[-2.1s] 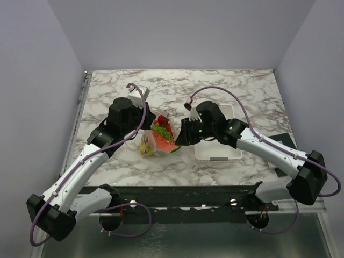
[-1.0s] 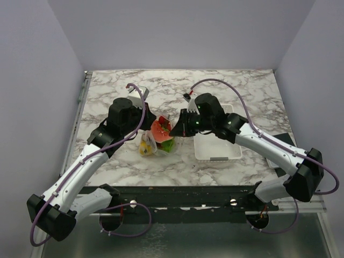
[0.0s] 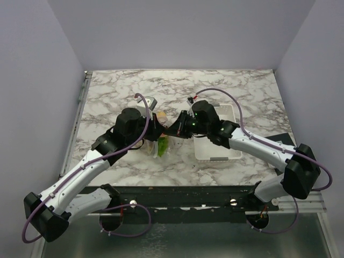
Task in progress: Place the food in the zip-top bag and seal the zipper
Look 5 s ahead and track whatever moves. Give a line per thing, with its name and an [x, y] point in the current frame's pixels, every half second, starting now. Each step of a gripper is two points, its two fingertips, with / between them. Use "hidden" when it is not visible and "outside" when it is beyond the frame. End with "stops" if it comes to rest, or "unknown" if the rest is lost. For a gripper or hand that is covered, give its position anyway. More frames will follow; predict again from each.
clear zip-top bag of toy food: [160, 135] [160, 132] [163, 132] [168, 140] [169, 149] [166, 149] [169, 153] [168, 156] [169, 159] [169, 162] [169, 163]
robot's left gripper: [166, 128]/[166, 128] [166, 127]/[166, 127] [166, 127]/[166, 127] [168, 124]/[168, 124] [167, 126]/[167, 126] [167, 127]/[167, 127] [169, 132]/[169, 132] [170, 137]/[170, 137] [172, 140]/[172, 140] stops
robot's right gripper: [166, 132]/[166, 132] [163, 128]/[163, 128] [162, 127]/[162, 127] [164, 123]/[168, 125] [175, 126]/[180, 126] [181, 128]/[186, 125] [184, 138]/[189, 129] [188, 156]/[188, 143] [186, 159]/[185, 149] [182, 159]/[181, 150] [180, 158]/[180, 152]

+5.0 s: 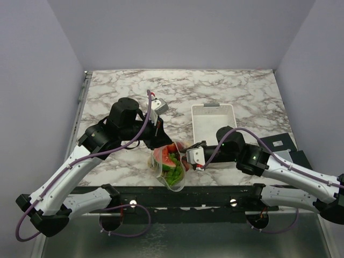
robot's left gripper: [173, 141]/[173, 141] [172, 142]/[172, 143] [167, 146]/[168, 146] [158, 137]/[163, 144] [162, 133]/[171, 151] [168, 132]/[176, 153] [170, 132]/[176, 154] [173, 140]/[176, 162] [172, 148]/[173, 159] [173, 154]/[173, 154] [173, 156]/[173, 156]
robot's right gripper: [180, 158]/[180, 152] [182, 153]/[182, 153] [183, 145]/[183, 145] [187, 147]/[187, 146] [183, 147]/[183, 147] [176, 146]/[176, 146] [175, 150]/[175, 150] [175, 151]/[175, 150] [174, 147]/[174, 146] [175, 146]/[175, 146] [181, 153]/[181, 143]

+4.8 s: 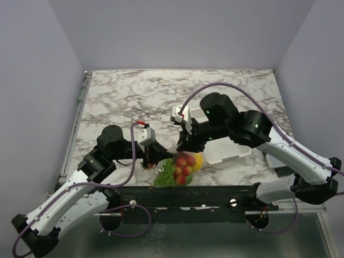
clear zip-top bag of toy food: [173, 168] [171, 169] [172, 173] [175, 170] [180, 164] [182, 161] [182, 161] [185, 162] [188, 164] [188, 166] [183, 162]
robot's left gripper: [174, 155]/[174, 155] [173, 156]/[173, 156] [173, 159]/[173, 159] [171, 149]/[171, 163] [157, 139]/[163, 152] [152, 146]/[156, 151] [151, 149]/[155, 153] [154, 151]/[157, 153] [159, 150]/[160, 151] [164, 149]/[166, 151] [161, 147]/[166, 153]
robot's right gripper: [177, 150]/[177, 146] [183, 160]/[183, 145] [177, 153]/[177, 152] [178, 153]/[178, 153] [181, 148]/[181, 148] [182, 145]/[182, 145] [182, 145]/[182, 145] [181, 145]/[181, 145] [177, 147]/[177, 147] [176, 148]/[176, 148] [181, 145]/[181, 145]

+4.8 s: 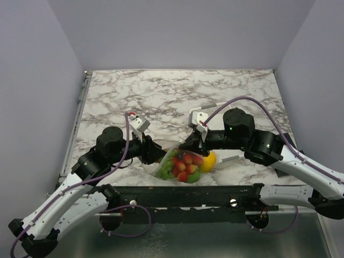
clear zip-top bag of toy food: [182, 162] [185, 160] [186, 161] [186, 162] [186, 162] [184, 159] [171, 154] [165, 150] [165, 147] [170, 150] [170, 147]
robot's left gripper: [162, 148]/[167, 152] [155, 141]/[163, 150] [148, 135]/[157, 145] [145, 145]/[155, 153] [149, 154]/[155, 158] [155, 158]/[155, 158] [154, 138]/[154, 138] [153, 156]/[153, 156] [149, 132]/[149, 132] [151, 124]/[151, 124] [150, 133]/[150, 133]
robot's right gripper: [179, 146]/[179, 146] [184, 144]/[184, 144] [186, 145]/[186, 145] [187, 145]/[187, 145] [188, 146]/[188, 146] [188, 145]/[188, 145] [185, 151]/[185, 151] [181, 155]/[181, 155] [181, 137]/[181, 137] [184, 131]/[184, 131] [184, 138]/[184, 138]

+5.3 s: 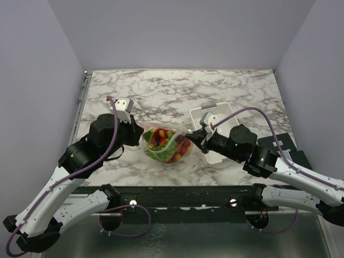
clear zip-top bag of toy food: [166, 144] [171, 155] [177, 166] [179, 173] [171, 173] [165, 173] [163, 173] [163, 173] [163, 173] [165, 173] [166, 173]
robot's left gripper: [143, 128]/[143, 128] [135, 131]/[138, 132] [141, 130]/[149, 134] [154, 130]/[164, 145] [160, 128]/[168, 147] [167, 136]/[171, 153] [169, 145]/[170, 153] [170, 148]/[171, 151] stops
robot's right gripper: [186, 133]/[186, 133] [187, 144]/[187, 144] [186, 150]/[186, 150] [185, 154]/[185, 154] [177, 154]/[177, 154] [169, 156]/[169, 156] [167, 156]/[167, 156] [167, 156]/[167, 156] [167, 156]/[167, 156] [167, 156]/[167, 156] [173, 152]/[173, 152]

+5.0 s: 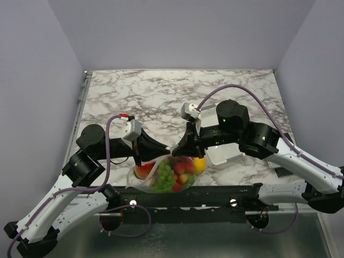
clear zip-top bag of toy food: [166, 173] [176, 167] [181, 162] [179, 160] [177, 158] [177, 156] [178, 153] [179, 152] [182, 152] stops
robot's left gripper: [170, 149]/[170, 149] [169, 150]/[169, 150] [167, 152]/[167, 152] [162, 153]/[162, 153] [154, 155]/[154, 155] [147, 158]/[147, 158] [143, 156]/[143, 156] [143, 153]/[143, 154] [136, 143]/[145, 156] [138, 137]/[150, 155] [154, 130]/[165, 150]
robot's right gripper: [173, 152]/[173, 152] [183, 145]/[183, 145] [194, 141]/[194, 141] [199, 138]/[199, 138] [199, 137]/[199, 137] [203, 132]/[203, 132] [205, 129]/[205, 129] [206, 128]/[206, 128] [209, 127]/[209, 127] [202, 131]/[202, 131] [189, 137]/[189, 137]

